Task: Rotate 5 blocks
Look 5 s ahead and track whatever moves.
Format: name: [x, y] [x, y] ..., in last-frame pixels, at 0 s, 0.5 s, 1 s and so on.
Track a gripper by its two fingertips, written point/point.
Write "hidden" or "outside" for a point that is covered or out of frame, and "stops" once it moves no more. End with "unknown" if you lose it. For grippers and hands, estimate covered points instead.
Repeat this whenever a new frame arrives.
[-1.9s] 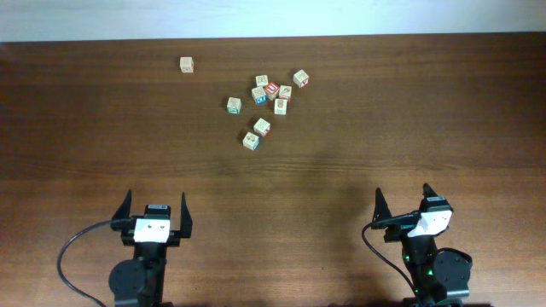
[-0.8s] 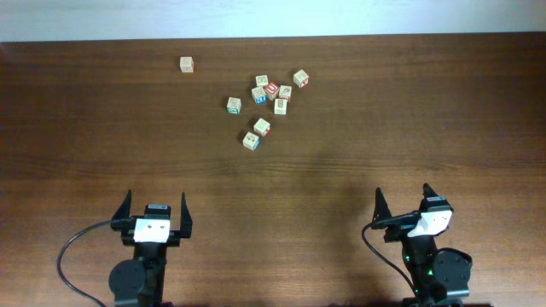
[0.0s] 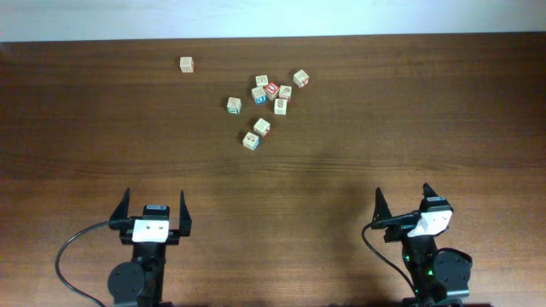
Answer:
wooden block with blue side: [251, 141] [251, 141] [251, 141] [251, 141] [251, 141] [251, 141] [251, 141] [254, 144] [262, 149] [289, 166] [317, 164]
robot's left gripper: [130, 190]/[179, 192] [129, 189]/[178, 191] [121, 166]/[173, 170] [120, 128]/[170, 136] [138, 108]/[182, 112] [137, 121]/[181, 120] [97, 138]/[141, 117] stops
robot's right gripper: [379, 189]/[423, 185] [382, 185]/[427, 180] [384, 175]/[431, 167] [359, 131]/[400, 119] [296, 96]/[328, 91] [252, 110]/[277, 110] [243, 131]/[263, 135] [245, 136]/[262, 140] [256, 147]/[269, 146] [287, 168]/[295, 167] [311, 163]/[322, 163]

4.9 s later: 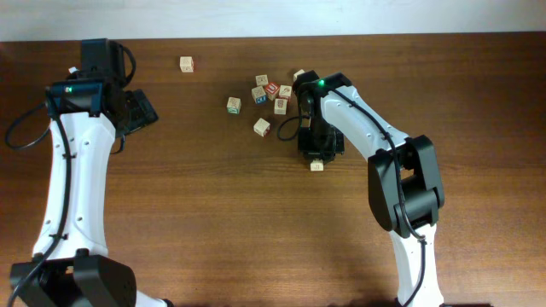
wooden block with red side: [262, 127] [262, 127] [262, 127] [261, 127] [262, 130] [287, 150] [296, 158] [300, 164] stops
robot's right gripper: [313, 163]/[320, 163] [310, 164]/[325, 164] [258, 107]/[277, 106] [253, 124]/[270, 127] [259, 124]/[268, 126] [284, 146]/[293, 146] [295, 159]/[304, 158] [291, 159]/[306, 158] [290, 148]/[295, 147] [294, 155]/[297, 154] [299, 158]/[301, 158]

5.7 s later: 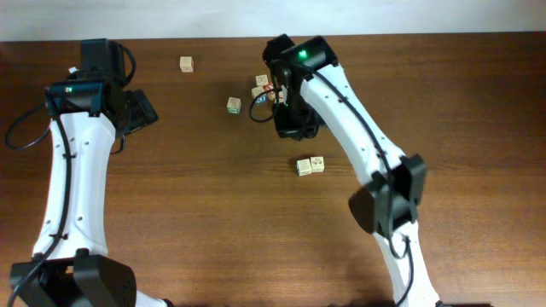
robot's right gripper: [295, 138]/[295, 138] [294, 174]/[294, 174] [300, 183]/[300, 183] [302, 177]/[302, 177] [285, 172]/[285, 172] [291, 167]/[291, 167] [295, 168]/[295, 168] [267, 125]/[283, 119] [272, 83]/[294, 82] [268, 101]/[280, 101] [262, 107]/[276, 104]

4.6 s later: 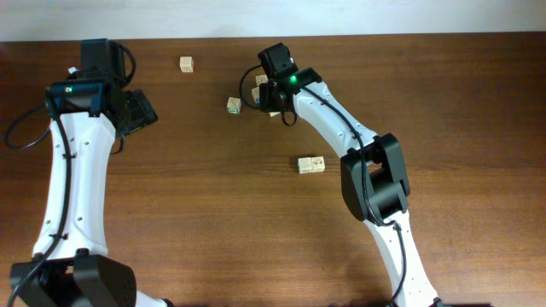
wooden block with red picture: [275, 108] [271, 110] hidden [288, 161] [288, 165] [288, 165] stops
wooden block with green side: [234, 105] [234, 105] [234, 105] [234, 105] [234, 105] [234, 105] [234, 105] [234, 105] [234, 105] [234, 105] [241, 116]
robot's right gripper: [267, 101]/[281, 101] [263, 108]/[275, 105] [270, 117]/[277, 116] [281, 157]/[290, 156] [278, 159]/[295, 158] [276, 154]/[276, 154] [280, 161]/[281, 161] [281, 166]/[281, 166] [256, 98]/[274, 94] [220, 91]/[241, 91] [223, 97]/[241, 98]

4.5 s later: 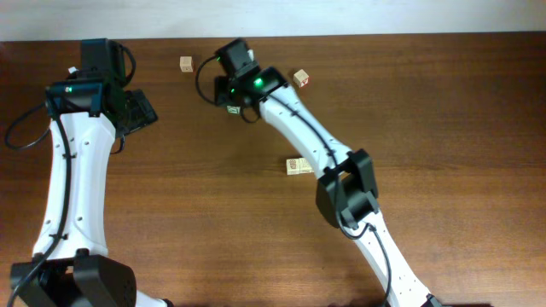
wooden block with green side: [234, 105] [242, 116] [250, 128] [260, 142] [274, 163] stops
robot's right gripper: [218, 93]/[239, 94] [224, 98]/[241, 99] [233, 105]/[241, 105] [258, 143]/[264, 142] [268, 160]/[277, 158] [269, 163]/[281, 160] [263, 151]/[274, 148] [271, 154]/[272, 154] [278, 155]/[278, 155] [277, 151]/[277, 151] [266, 156]/[266, 156]

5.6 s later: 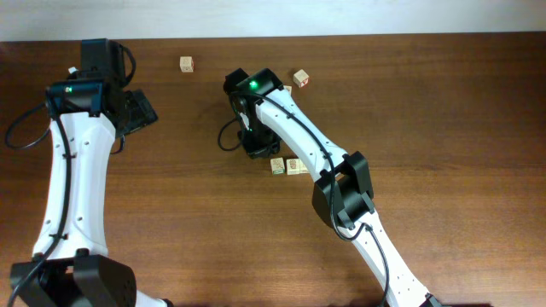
robot's right gripper: [264, 157]/[264, 157] [265, 160]/[265, 159] [270, 159]/[270, 159] [273, 158]/[273, 158] [279, 155]/[279, 155] [262, 159]/[262, 159] [261, 164]/[261, 164] [264, 162]/[264, 162] [267, 161]/[267, 161] [273, 156]/[273, 156] [256, 172]/[257, 172]

